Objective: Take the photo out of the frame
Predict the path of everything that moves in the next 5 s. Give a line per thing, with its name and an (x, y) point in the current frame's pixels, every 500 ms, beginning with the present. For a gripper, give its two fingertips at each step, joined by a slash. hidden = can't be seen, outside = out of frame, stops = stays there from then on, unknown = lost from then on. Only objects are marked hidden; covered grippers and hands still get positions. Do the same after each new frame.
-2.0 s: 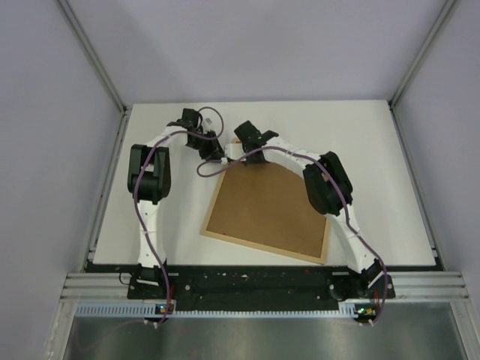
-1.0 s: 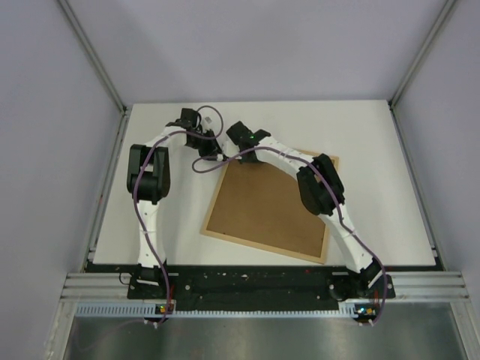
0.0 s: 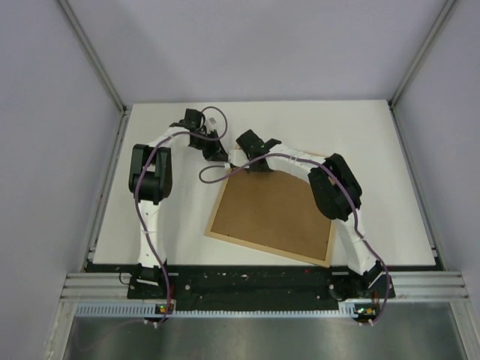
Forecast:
robot's right gripper: (270, 165)/(270, 161) (271, 160)/(271, 156) (271, 160)/(271, 157) (270, 160)/(270, 157) (268, 159)/(268, 155) (263, 157)/(263, 154) (262, 154)/(262, 150) (266, 164)/(266, 160) (265, 160)/(265, 156) stops

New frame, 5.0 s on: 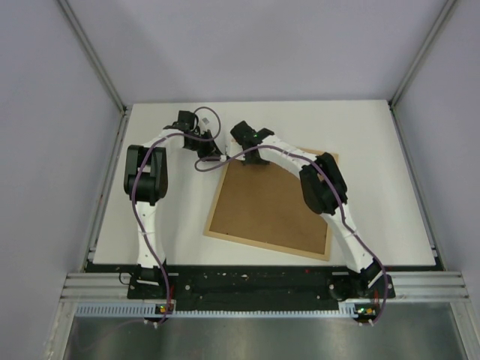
robot's left gripper: (225, 159)/(225, 159) (225, 159)/(225, 159) (225, 160)/(225, 160) (225, 160)/(225, 160) (225, 160)/(225, 160) (225, 160)/(225, 160) (224, 159)/(224, 159) (222, 159)/(222, 159) (221, 160)/(221, 160) (217, 162)/(222, 158) (210, 139)/(226, 135)
robot's right gripper: (268, 160)/(268, 156) (266, 159)/(266, 155) (265, 159)/(265, 156) (265, 160)/(265, 156) (265, 160)/(265, 156) (265, 159)/(265, 155) (262, 158)/(262, 154) (256, 156)/(256, 152) (254, 152)/(254, 148) (252, 158)/(252, 154) (312, 136)/(315, 133)

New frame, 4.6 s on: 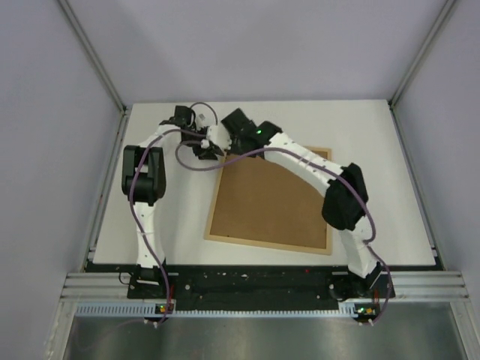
red-handled screwdriver: hidden hidden (323, 132) (322, 133) (320, 134) (319, 134) (319, 134) (318, 136) stops
robot's left gripper: (216, 158)/(222, 154) (212, 140)/(230, 137) (215, 156)/(232, 159) (216, 158)/(230, 161) (220, 157)/(228, 158) (221, 157)/(227, 158) (221, 157)/(226, 157) (221, 157)/(225, 157) (221, 157)/(224, 156) (223, 153)/(223, 153) (210, 125)/(227, 121)
robot's right gripper: (250, 148)/(251, 144) (317, 148)/(321, 145) (330, 150)/(333, 148) (326, 151)/(329, 148) (324, 151)/(328, 149) (324, 151)/(327, 149) (324, 152)/(327, 149) (322, 155)/(325, 152) stops

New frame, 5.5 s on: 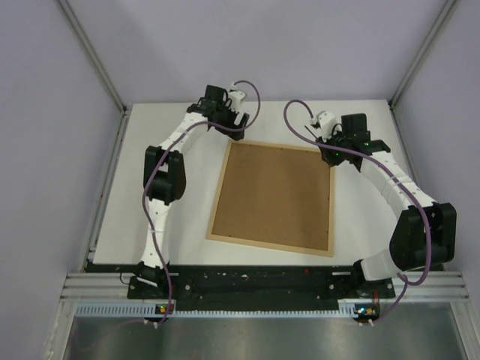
wooden picture frame with brown backing: (275, 195) (275, 195) (275, 195) (275, 194) (275, 194) (271, 193) (253, 191) (251, 191) (251, 191) (252, 191) (258, 188)
red-handled screwdriver: (318, 139) (323, 135) (328, 130) (331, 129) (331, 130) (331, 128) (329, 129) (311, 159) (298, 181) (298, 179) (299, 177)
robot's left gripper: (225, 126)/(241, 136) (228, 124)/(240, 139) (234, 133)/(239, 145) (235, 136)/(238, 144) (234, 140)/(234, 140) (226, 140)/(226, 140) (199, 144)/(199, 144) (200, 139)/(210, 144) (202, 138)/(211, 145) (201, 142)/(210, 149) (202, 148)/(209, 154)
robot's right gripper: (323, 157)/(326, 155) (323, 157)/(327, 155) (330, 150)/(333, 147) (336, 148)/(340, 145) (336, 149)/(340, 146) (336, 147)/(340, 145) (334, 148)/(337, 145) (314, 177)/(317, 175) (302, 198)/(304, 196) (303, 201)/(305, 199) (311, 184)/(313, 181)

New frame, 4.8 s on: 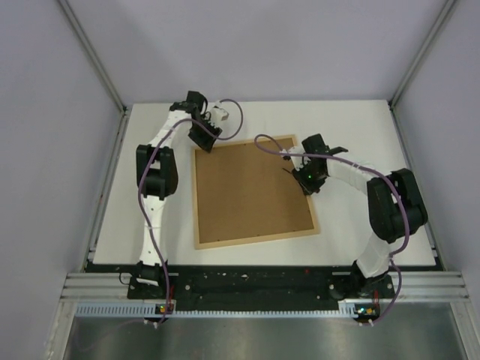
wooden picture frame with brown backing: (252, 191) (270, 184) (288, 177) (295, 175) stops
red-handled screwdriver: (299, 177) hidden hidden (293, 125) (283, 138) (270, 157) (268, 159) (268, 154) (268, 154) (268, 154) (273, 148)
robot's left gripper: (201, 145)/(209, 152) (206, 161)/(212, 166) (224, 195)/(229, 198) (219, 145)/(226, 148) (248, 123)/(252, 125) (251, 124)/(255, 126) (255, 135)/(257, 135) (255, 150)/(257, 150) (256, 149)/(258, 149) (258, 148)/(258, 148) (260, 147)/(260, 147)
robot's right gripper: (307, 193)/(309, 190) (320, 163)/(322, 160) (316, 135)/(319, 132) (312, 141)/(315, 138) (284, 160)/(286, 156) (277, 172)/(278, 168) (277, 170)/(279, 167) (282, 163)/(284, 159) (282, 162)/(284, 158) (282, 162)/(284, 158) (279, 168)/(284, 155)

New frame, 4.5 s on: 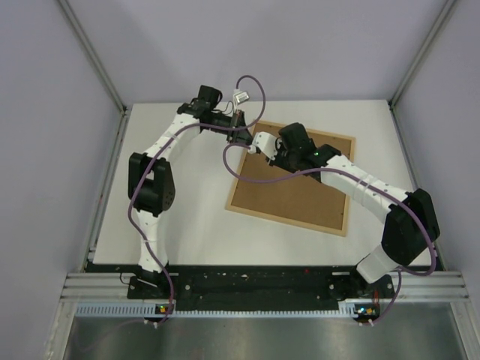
red-handled screwdriver: (268, 154) (273, 148) (278, 143) (280, 142) (278, 145) (277, 148) (276, 151) (272, 162) (265, 186) (258, 191) (256, 190)
robot's left gripper: (259, 148)/(259, 148) (260, 147)/(260, 147) (258, 145)/(258, 145) (259, 136)/(259, 136) (259, 140)/(259, 140) (258, 141)/(258, 141) (256, 142)/(257, 138) (227, 147)/(236, 146) (218, 170)/(228, 170) (218, 179)/(225, 180) (225, 183)/(230, 184)
robot's right gripper: (282, 162)/(284, 158) (278, 169)/(284, 154) (287, 159)/(296, 140) (283, 165)/(290, 147) (282, 162)/(286, 150) (279, 158)/(280, 154) (279, 159)/(281, 155) (280, 174)/(282, 170) (280, 198)/(281, 194) (273, 198)/(274, 194) (272, 199)/(272, 195)

